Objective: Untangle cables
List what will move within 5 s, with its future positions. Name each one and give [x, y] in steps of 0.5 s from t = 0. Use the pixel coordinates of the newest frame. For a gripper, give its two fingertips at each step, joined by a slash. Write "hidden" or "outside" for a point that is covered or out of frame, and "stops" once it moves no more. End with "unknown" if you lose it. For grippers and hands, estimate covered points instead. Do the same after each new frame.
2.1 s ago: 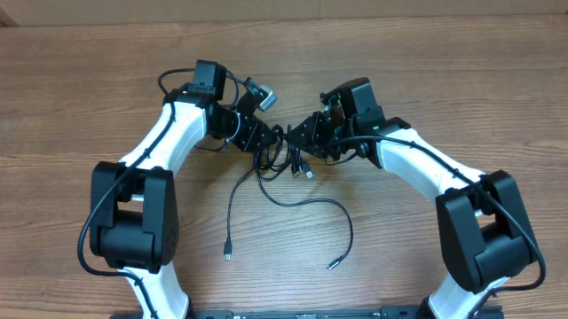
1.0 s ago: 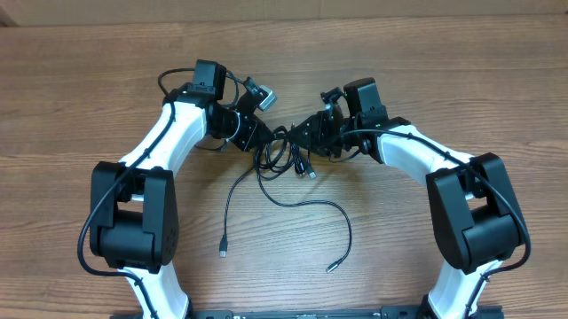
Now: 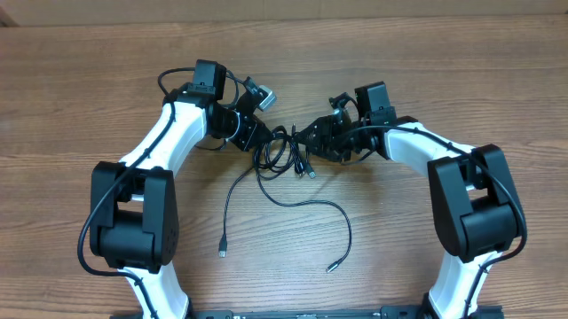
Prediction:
robot's left gripper: [271, 136]/[272, 136] [271, 136]/[272, 136] [271, 136]/[272, 136] [273, 136]/[273, 136] [276, 136]/[277, 136] [276, 136]/[277, 136] [277, 133]/[277, 133] [263, 127]/[274, 133] [266, 130]/[281, 139] stops
robot's right gripper: [295, 149]/[306, 157] [283, 152]/[288, 155] [278, 142]/[278, 142] [273, 133]/[273, 133] [271, 133]/[271, 133] [289, 137]/[289, 137] [317, 173]/[317, 173] [321, 176]/[322, 176] [323, 179]/[323, 179] [323, 184]/[323, 184] [327, 196]/[328, 196]

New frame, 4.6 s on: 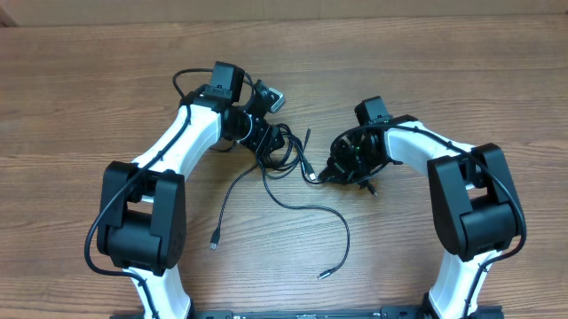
robot's left gripper: [266, 133]/[283, 143] [267, 134]/[279, 142] [268, 133]/[284, 143] [272, 135]/[283, 141] [275, 136]/[275, 136] [268, 129]/[268, 129] [278, 135]/[282, 137] [269, 134]/[279, 139] stops
robot's right gripper: [324, 189]/[325, 189] [327, 196]/[327, 196] [329, 197]/[331, 199] [330, 197]/[332, 199] [332, 199]/[333, 200] [329, 171]/[330, 172] [323, 150]/[334, 160] [316, 149]/[323, 157] [318, 141]/[325, 148] [296, 156]/[309, 160] [301, 149]/[317, 151]

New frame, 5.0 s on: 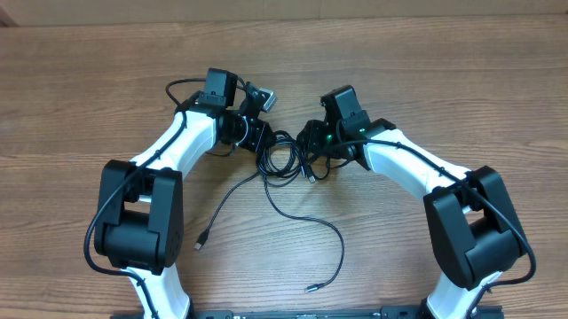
robot's left gripper: [271, 138]/[275, 139] [274, 137]/[275, 138] [275, 135]/[275, 135] [281, 136]/[281, 136] [268, 132]/[270, 133] [265, 139]/[268, 140] [265, 146]/[275, 146] [262, 147]/[272, 147] [264, 143]/[272, 144] [270, 146]/[274, 146] [270, 150]/[276, 150]
robot's right gripper: [301, 149]/[317, 151] [292, 156]/[308, 157] [292, 149]/[306, 153] [284, 149]/[301, 155] [293, 152]/[306, 156] [300, 155]/[311, 158] [308, 157]/[320, 161] [310, 161]/[322, 165] [311, 160]/[318, 162] stops

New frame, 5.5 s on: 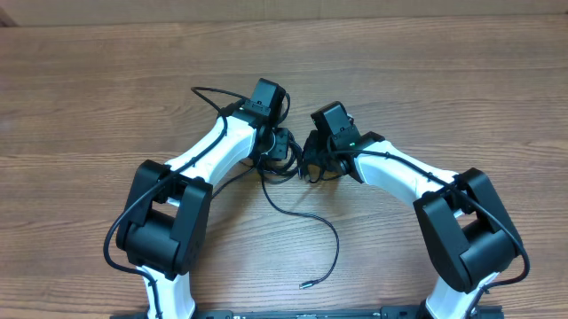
black cable with USB plug: [260, 167] [260, 167] [258, 165] [255, 162] [252, 159] stops
black cable with slim plug: [296, 191] [296, 191] [294, 191] [292, 187] [290, 183] [288, 181] stops
robot's left gripper: [269, 150]/[278, 150] [272, 155]/[272, 155] [273, 147]/[273, 147] [286, 139]/[286, 139] [282, 126]/[282, 126] [238, 110]/[238, 110] [243, 121]/[255, 122] [259, 131]/[269, 133] [249, 124]/[261, 127] [249, 128]/[256, 129] [251, 124]/[253, 124]
robot's right gripper: [311, 160]/[318, 162] [311, 160]/[318, 162] [298, 161]/[309, 163] [292, 163]/[308, 165] [288, 157]/[304, 159] [292, 162]/[309, 163] [306, 153]/[324, 157] stops

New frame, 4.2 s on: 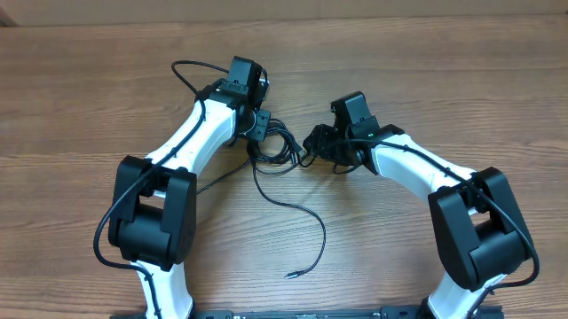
black cable with USB plug: [252, 157] [251, 155] [249, 154] [247, 153] [246, 153] [246, 151] stops
robot's left gripper: [250, 126]/[256, 128] [247, 133]/[253, 135] [251, 121]/[254, 121] [252, 123]/[252, 123] [255, 121]/[255, 121] [266, 112]/[266, 112] [264, 116]/[264, 116] [272, 122]/[272, 122] [274, 125]/[274, 125] [276, 125]/[277, 125] [280, 127]/[280, 127]
robot's right gripper: [308, 154]/[326, 158] [308, 154]/[326, 158] [301, 144]/[325, 150] [298, 149]/[317, 152] [315, 125]/[324, 126] [303, 136]/[315, 150] [293, 135]/[300, 150] [286, 141]/[291, 155] [290, 141]/[294, 153] [289, 138]/[291, 148] [287, 137]/[290, 147]

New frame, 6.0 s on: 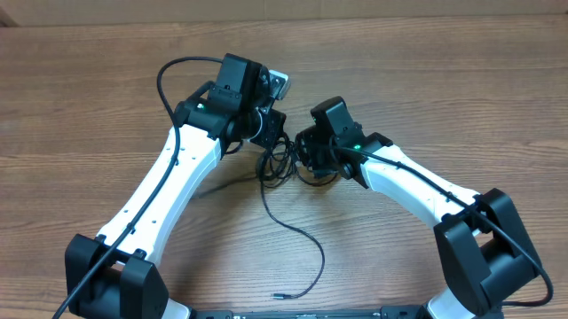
robot's left gripper: [276, 124]/[276, 124] [268, 115]/[268, 115] [268, 123]/[268, 123] [278, 125]/[278, 125] [282, 129]/[282, 129] [285, 130]/[285, 130] [284, 130]/[284, 130] [281, 113]/[281, 113] [253, 109]/[254, 109] [262, 117]/[262, 117] [273, 107]/[273, 107]
robot's right gripper: [301, 159]/[301, 159] [311, 182]/[311, 182] [296, 161]/[300, 168] [291, 154]/[299, 172] [288, 144]/[293, 160] [283, 148]/[287, 163] [290, 162]/[290, 162] [297, 176]/[297, 176] [300, 179]/[300, 179] [298, 175]/[298, 175] [297, 169]/[297, 169]

